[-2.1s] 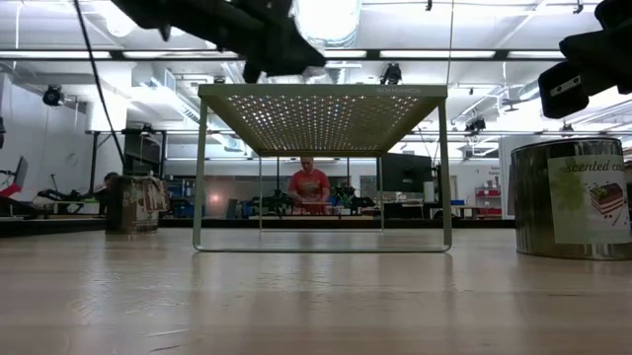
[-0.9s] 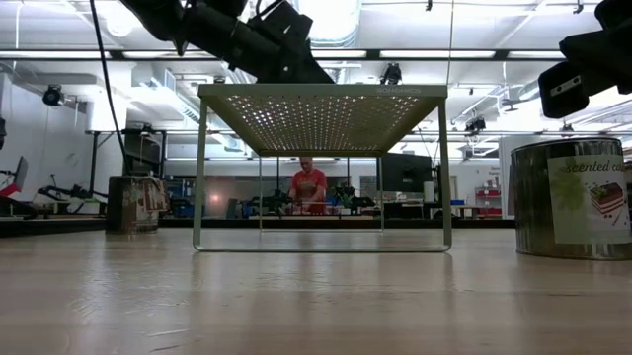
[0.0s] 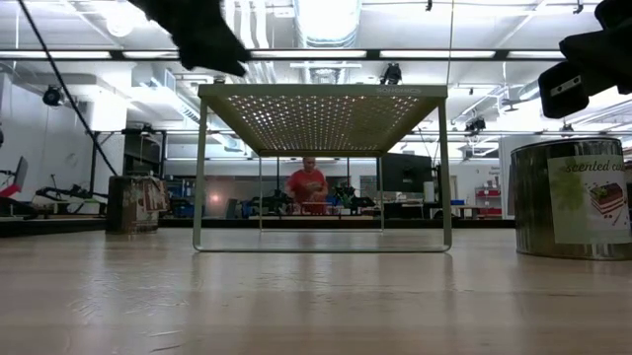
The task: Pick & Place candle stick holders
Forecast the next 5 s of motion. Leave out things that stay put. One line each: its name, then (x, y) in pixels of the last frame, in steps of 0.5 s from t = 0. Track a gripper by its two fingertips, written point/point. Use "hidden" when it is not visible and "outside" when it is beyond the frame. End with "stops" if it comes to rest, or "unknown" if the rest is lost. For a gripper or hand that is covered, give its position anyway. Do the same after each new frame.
orange patterned round candle tin: hidden hidden hidden hidden hidden hidden hidden (4, 235) (7, 237) (12, 239) (28, 168)
robot's left gripper: (240, 65)/(242, 53) (171, 24)/outside (74, 68)/outside outside outside outside outside (5, 245)/outside (15, 244)/outside (24, 242)/outside (67, 180)/outside

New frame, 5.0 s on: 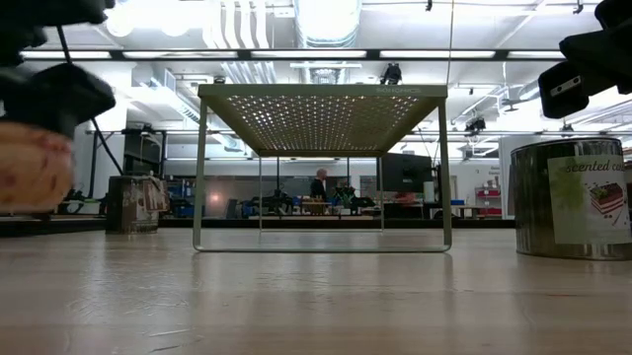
orange patterned round candle tin: (28, 168) (156, 107) (285, 47) (363, 72) (379, 77) (383, 81) (384, 82) (384, 82) (384, 82) (386, 84) (388, 86)
robot's left gripper: (67, 180)/outside (178, 64)/(149, 3) (299, 44)/(306, 10) (359, 83)/(377, 64) (368, 88)/(388, 70) (370, 87)/(390, 68) (366, 67)/(383, 47) (361, 44)/(364, 26) (356, 64)/(356, 63) (362, 79)/(362, 78) (356, 84)/(356, 84)

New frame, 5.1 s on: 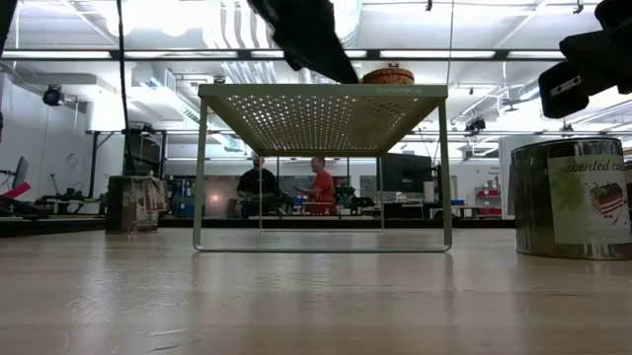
robot's left gripper: (344, 83)/(344, 83) outside (135, 7)/(134, 6) outside outside outside outside outside outside outside outside

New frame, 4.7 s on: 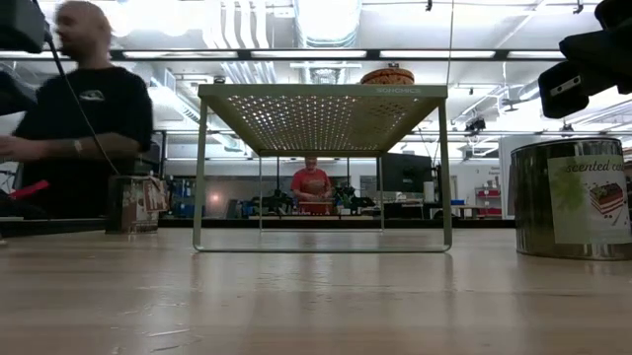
amber ribbed glass candlestick holder: (1, 240) (5, 225) (17, 194) (55, 136) (120, 49) (217, 44) (292, 58) (318, 68) (328, 69) stops
robot's left gripper: outside outside (28, 156)/outside (83, 112)/(57, 100) (147, 23)/outside (234, 9)/outside (299, 45)/(297, 32) (322, 69)/(321, 59) (333, 64)/(333, 54) (338, 60)/(340, 49) (337, 60)/(338, 50)

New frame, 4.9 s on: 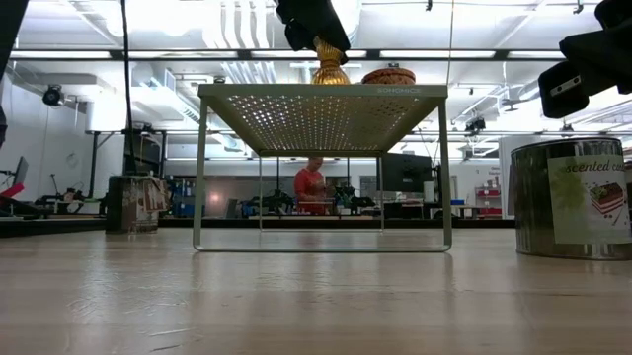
robot's left gripper: (337, 60)/(338, 50) (337, 60)/(338, 50) (337, 60)/(338, 50) (332, 58)/(334, 43) outside outside (177, 2)/outside (149, 45)/(133, 23) (134, 97)/(126, 94) (138, 141)/(138, 142) (144, 124)/(134, 112)

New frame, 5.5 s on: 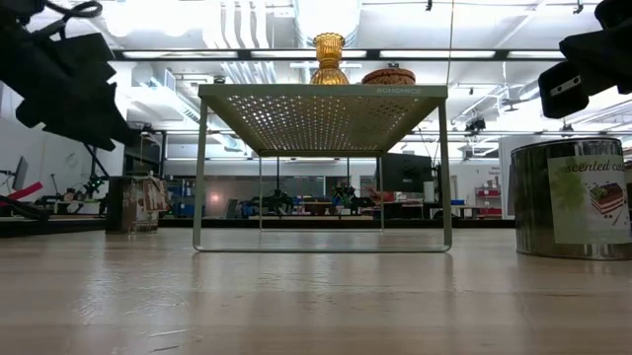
brown block candle holder with tag: (133, 204) (133, 204) (133, 204) (133, 204) (134, 204) (135, 204) (137, 204) (155, 178) (183, 134) (213, 100) (245, 99)
robot's left gripper: (116, 140)/(137, 136) (108, 141)/(141, 145) (120, 145)/(149, 151) (129, 156)/(154, 156) (131, 174)/(154, 174) (130, 185)/(151, 187) (135, 187)/(154, 189) (143, 184)/(159, 181) (171, 141)/(182, 131) (206, 89)/(217, 73) (247, 85)/(257, 72)

